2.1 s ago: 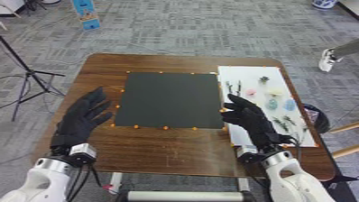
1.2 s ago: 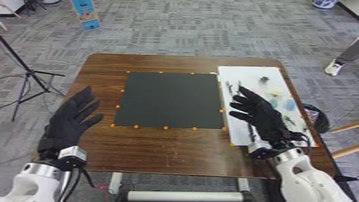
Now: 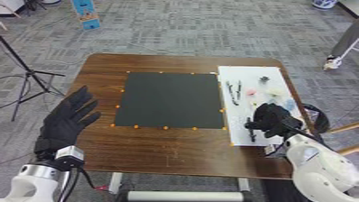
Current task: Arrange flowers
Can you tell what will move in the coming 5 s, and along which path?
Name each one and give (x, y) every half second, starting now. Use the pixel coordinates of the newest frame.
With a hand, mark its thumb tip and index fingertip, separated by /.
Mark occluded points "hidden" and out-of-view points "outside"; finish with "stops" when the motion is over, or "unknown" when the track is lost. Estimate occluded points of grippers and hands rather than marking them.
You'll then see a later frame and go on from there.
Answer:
narrow dark green sprig: (251, 130) (251, 130) (251, 130) (251, 130) (251, 130) hidden hidden hidden (240, 133) stops
left: (100, 114)/(97, 102) (99, 113)/(96, 102) (98, 113)/(95, 101) (98, 113)/(95, 101) (97, 112)/(95, 99) (90, 107)/(89, 95) (83, 100)/(82, 88) (79, 97)/(79, 84) (83, 99)/(82, 86) (85, 100)/(84, 88) (86, 102)/(85, 89)
right: (246, 126)/(254, 118) (246, 121)/(256, 113) (247, 129)/(257, 120) (246, 135)/(256, 126) (241, 135)/(247, 126) (235, 131)/(239, 122) (222, 116)/(225, 107) (219, 108)/(222, 99) (234, 112)/(234, 103) (239, 119)/(239, 109) (239, 129)/(239, 117)

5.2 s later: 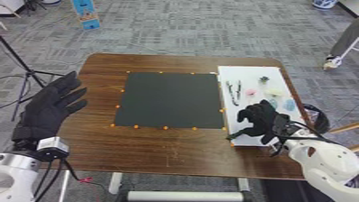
narrow dark green sprig: (238, 134) (236, 133) (232, 132) (232, 132) (232, 131) (233, 131) (222, 125) (202, 124) stops
right: (238, 132)/(238, 120) (235, 135)/(234, 126) (231, 135)/(229, 126) (230, 134)/(227, 126) (230, 134)/(226, 127) (229, 134)/(225, 127) (220, 127)/(217, 119) (177, 119)/(174, 114) (165, 101)/(157, 91) (200, 105)/(191, 106) (209, 118)/(205, 119)

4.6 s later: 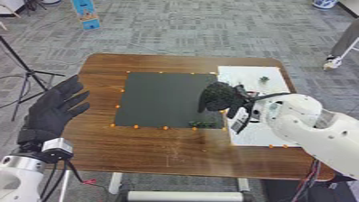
narrow dark green sprig: (201, 124) (201, 124) (201, 124) (198, 124) (195, 123) (191, 123) (184, 121) (176, 120) (171, 120) stops
right: (209, 108)/(200, 111) (209, 121)/(206, 121) (208, 121)/(205, 121) (207, 118)/(204, 119) (206, 116)/(203, 116) (203, 114)/(199, 114) (187, 113)/(183, 112) (171, 112)/(168, 111) (153, 90)/(146, 87) (165, 99)/(155, 98) (175, 122)/(168, 122)

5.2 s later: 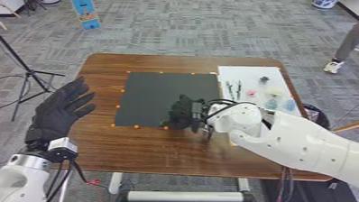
narrow dark green sprig: (171, 120) (156, 113) (149, 108) (149, 108) (150, 107) (150, 107) (149, 108) hidden hidden (151, 109) (150, 109)
left: (95, 106)/(94, 94) (96, 106)/(95, 95) (87, 105)/(87, 93) (65, 113)/(62, 100) (54, 111)/(48, 97) (46, 83)/(42, 68) (60, 84)/(58, 69) (79, 77)/(80, 63) (92, 74)/(93, 60) stops
right: (172, 124)/(167, 122) (160, 119)/(150, 108) (159, 105)/(154, 93) (172, 118)/(161, 102) (166, 133)/(149, 115) (145, 137)/(127, 119) (138, 125)/(127, 111) (141, 117)/(134, 107) (147, 122)/(139, 117) (152, 120)/(143, 114) (157, 111)/(149, 104)

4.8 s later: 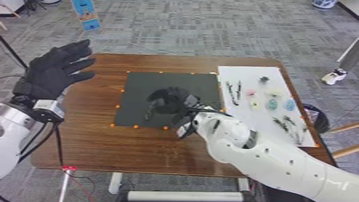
narrow dark green sprig: (150, 109) (150, 109) (149, 110) (147, 111) (147, 112) (145, 113) (142, 114) stops
left: (94, 74)/(95, 59) (95, 75)/(97, 61) (97, 75)/(98, 62) (97, 75)/(98, 62) (96, 75)/(97, 62) (96, 75)/(97, 62) (98, 74)/(99, 61) (98, 75)/(99, 61) (93, 86)/(93, 72) (95, 97)/(94, 83) (96, 99)/(94, 86)
right: (156, 111)/(148, 100) (159, 112)/(152, 109) (157, 115)/(150, 116) (150, 119)/(144, 118) (152, 119)/(146, 117) (150, 118)/(145, 116) (147, 118)/(142, 115) (153, 119)/(148, 115) (219, 93)/(200, 83) (291, 102)/(274, 90) (306, 135)/(287, 124)

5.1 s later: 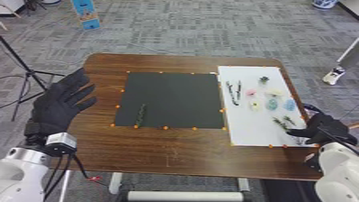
branched leafy green sprig: (291, 129) (290, 129) (290, 128) (255, 113) (202, 106) (181, 109) (171, 111) (167, 112) stops
left: (96, 99)/(94, 86) (92, 99)/(90, 86) (89, 99)/(86, 86) (85, 94)/(83, 80) (90, 90)/(89, 76) (95, 86)/(95, 73) (100, 80)/(101, 66) (106, 71)/(108, 57) (113, 66)/(115, 53) (115, 65)/(118, 52) (111, 67)/(114, 53)
right: (306, 142)/(287, 132) (297, 143)/(285, 133) (288, 143)/(284, 135) (256, 129)/(249, 118) (202, 119)/(198, 110) (182, 119)/(179, 112) (176, 120)/(171, 113) (174, 121)/(170, 113) (173, 122)/(170, 113) (173, 119)/(162, 108) (172, 112)/(160, 103)

